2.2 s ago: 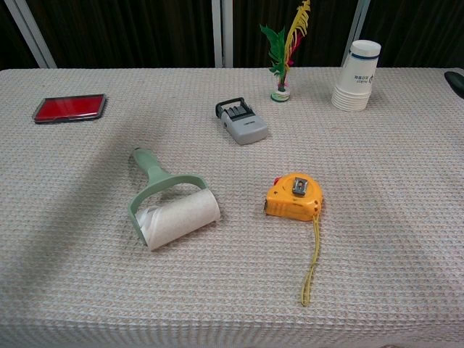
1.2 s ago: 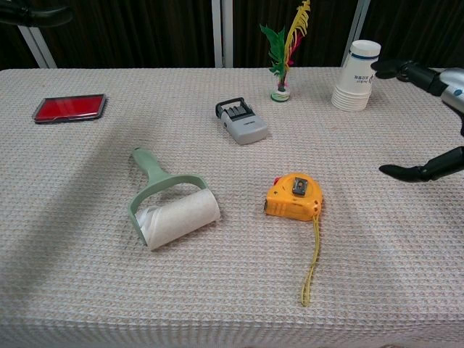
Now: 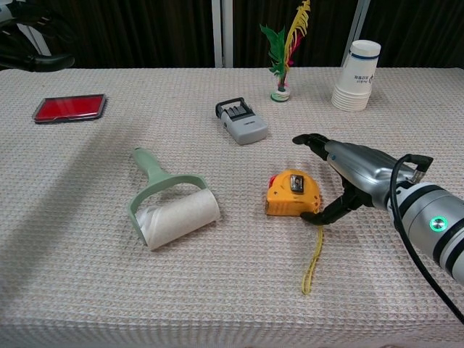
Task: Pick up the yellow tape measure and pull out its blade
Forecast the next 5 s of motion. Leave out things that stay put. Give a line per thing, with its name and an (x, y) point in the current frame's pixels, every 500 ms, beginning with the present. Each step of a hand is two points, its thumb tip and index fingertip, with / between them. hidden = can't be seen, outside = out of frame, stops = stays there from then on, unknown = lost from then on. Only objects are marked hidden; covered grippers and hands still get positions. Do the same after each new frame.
yellow tape measure: (293, 194) (290, 189) (290, 189) (289, 189) (289, 189) (288, 188) (287, 185) (287, 167) (283, 126) (248, 69) (222, 56)
left robot hand: (73, 59)/(75, 38) (71, 60)/(73, 39) (70, 60)/(73, 40) (70, 64)/(74, 44) (70, 67)/(74, 47) (69, 69)/(73, 49) (69, 72)/(74, 52) (71, 73)/(75, 51) (68, 66)/(66, 40) (58, 44)/(22, 13) (97, 26)/(83, 1)
right robot hand: (301, 215)/(293, 141) (296, 209)/(285, 136) (296, 205)/(283, 145) (295, 202)/(285, 160) (294, 204)/(285, 165) (294, 206)/(285, 166) (293, 203)/(285, 163) (293, 185)/(287, 145) (287, 144)/(290, 106) (246, 84)/(265, 56) (217, 70)/(239, 48)

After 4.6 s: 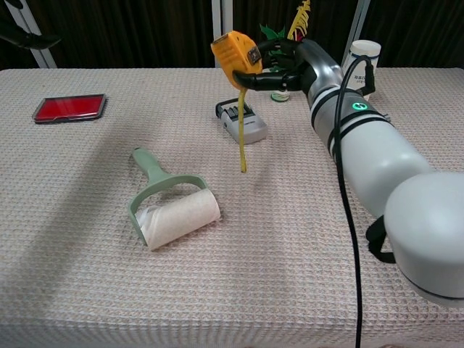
yellow tape measure: (237, 59) (218, 55) (212, 54) (206, 53) (201, 54) (200, 53) (200, 52) (201, 49) (200, 48) (201, 50) (208, 56)
left robot hand: (60, 38)/(22, 6) (107, 23)/(98, 0) (152, 31)/(143, 9) (189, 38)/(180, 17) (192, 41)/(182, 21) (191, 36)/(183, 21) (190, 25)/(183, 20) (187, 21)/(182, 16) (185, 13)/(180, 9) (178, 7)/(176, 2) outside
right robot hand: (233, 74)/(254, 49) (213, 69)/(236, 48) (207, 67)/(230, 47) (200, 66)/(224, 47) (195, 67)/(220, 49) (196, 67)/(220, 48) (196, 67)/(220, 47) (196, 64)/(220, 45) (196, 64)/(220, 44) (199, 66)/(222, 44) (207, 71)/(229, 48)

